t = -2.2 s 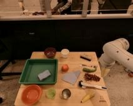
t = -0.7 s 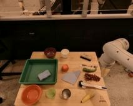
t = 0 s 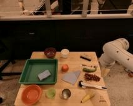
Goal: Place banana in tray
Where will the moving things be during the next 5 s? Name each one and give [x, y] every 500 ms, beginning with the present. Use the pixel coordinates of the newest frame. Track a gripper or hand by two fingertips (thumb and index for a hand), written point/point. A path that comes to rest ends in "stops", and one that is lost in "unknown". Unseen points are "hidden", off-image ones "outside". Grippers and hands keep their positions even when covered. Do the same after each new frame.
human hand: [33, 13]/[30, 14] [34, 10]/[31, 10] [48, 13]/[45, 13] [46, 13]/[44, 14] [39, 13]/[36, 14] [32, 12]/[29, 12] [36, 9]/[34, 10] [52, 8]/[49, 9] [46, 9]/[44, 9] [41, 10]/[38, 10] [37, 10]/[34, 10]
robot's right gripper: [102, 76]/[98, 61] [102, 76]/[98, 61] [102, 76]/[98, 61] [102, 76]/[98, 61] [102, 76]/[98, 61] [102, 76]/[98, 61] [102, 76]/[98, 61] [102, 76]/[98, 61] [102, 76]/[98, 61] [102, 76]/[98, 61] [104, 78]/[99, 63]

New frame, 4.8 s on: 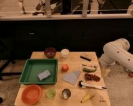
human hand: [39, 9]/[37, 10] [33, 10]/[30, 10] [29, 11]/[25, 10] [28, 11]/[24, 11] [33, 8]/[30, 7] [30, 11]/[27, 11] [30, 13]/[27, 13] [30, 13]/[27, 13] [30, 13]/[27, 13] [33, 11]/[30, 11] [45, 13]/[43, 13]
robot's right gripper: [103, 76]/[98, 61] [106, 84]/[99, 68] [104, 90]/[96, 74] [103, 93]/[94, 77] [103, 94]/[94, 78] [101, 101]/[91, 84] [97, 104]/[86, 88] [94, 104]/[84, 89] [93, 101]/[86, 91] [92, 95]/[91, 93] [91, 93]/[91, 92]

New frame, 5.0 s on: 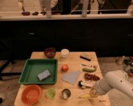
yellow banana: [87, 96] [83, 94] [77, 92] [71, 90] [66, 88] [63, 85] [58, 83] [54, 80] [50, 78] [45, 77] [42, 75]
human hand: [45, 13]/[43, 13] [48, 9]/[46, 10] [48, 11]/[46, 11] [48, 12]/[45, 12] [48, 12]/[46, 12] [51, 10]/[49, 10] [49, 8]/[46, 8] [39, 11]/[36, 11] [39, 13]/[36, 13] [39, 12]/[36, 12] [38, 13]/[36, 14]
robot's right gripper: [91, 93]/[91, 92] [87, 91]/[86, 90] [74, 87]/[73, 86] [71, 85]/[70, 85] [70, 85]/[70, 84] [65, 82]/[65, 81] [61, 79]/[60, 78] [57, 78]/[56, 77] [52, 75]/[51, 74] [48, 73]/[47, 73] [45, 72]/[44, 71]

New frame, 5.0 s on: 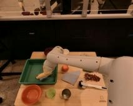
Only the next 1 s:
human hand: [38, 13]/[36, 14] [35, 12]/[32, 12] [34, 13]/[31, 13]
robot's right gripper: [45, 72]/[44, 71] [43, 71]/[43, 71] [45, 74]/[41, 69]

